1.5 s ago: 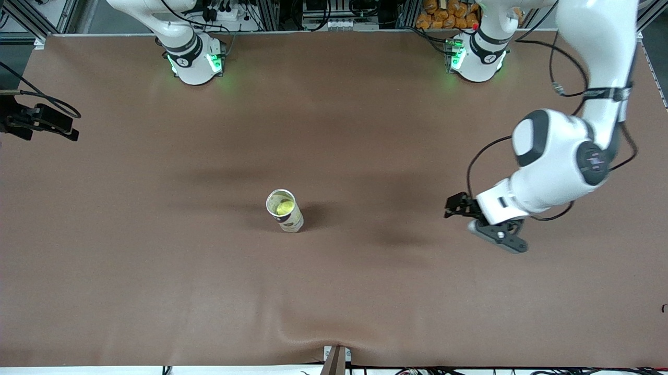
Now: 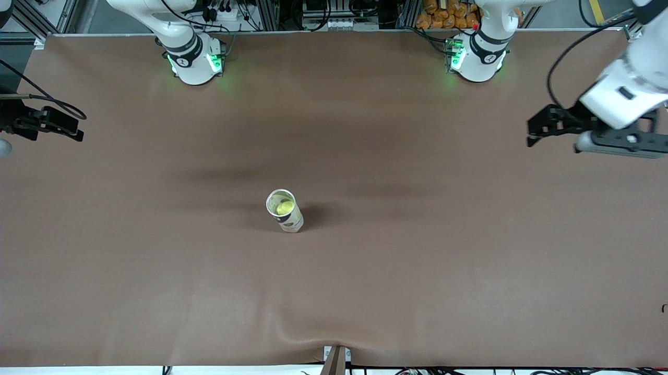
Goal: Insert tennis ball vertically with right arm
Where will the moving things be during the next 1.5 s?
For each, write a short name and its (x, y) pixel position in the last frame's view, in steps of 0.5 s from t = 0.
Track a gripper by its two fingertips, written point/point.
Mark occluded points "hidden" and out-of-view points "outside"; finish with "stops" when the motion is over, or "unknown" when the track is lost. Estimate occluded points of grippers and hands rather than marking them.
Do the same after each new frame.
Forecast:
robot's left gripper: (528, 144)/(571, 149) (567, 146)/(612, 146) (570, 132)/(617, 132) (567, 118)/(614, 117)

